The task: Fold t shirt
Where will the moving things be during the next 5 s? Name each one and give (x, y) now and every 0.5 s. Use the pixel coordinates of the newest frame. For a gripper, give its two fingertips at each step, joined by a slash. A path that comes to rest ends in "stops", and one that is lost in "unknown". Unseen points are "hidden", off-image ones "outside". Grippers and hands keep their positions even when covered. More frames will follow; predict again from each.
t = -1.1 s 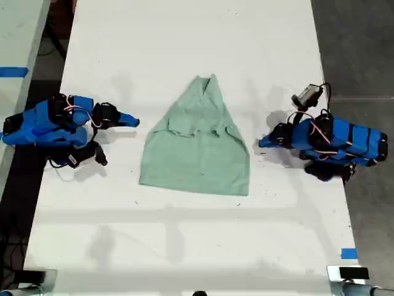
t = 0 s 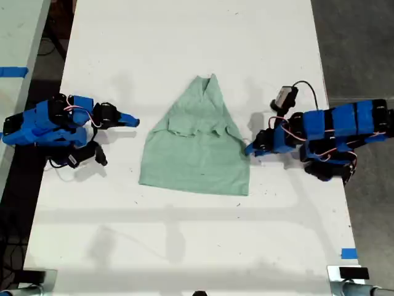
robot's right gripper: (251, 152)/(257, 154) (255, 155)/(256, 155) (233, 142)/(234, 143) (203, 146)/(209, 147) (207, 141)/(216, 142) (252, 140)/(252, 140) (259, 143)/(259, 143) stops

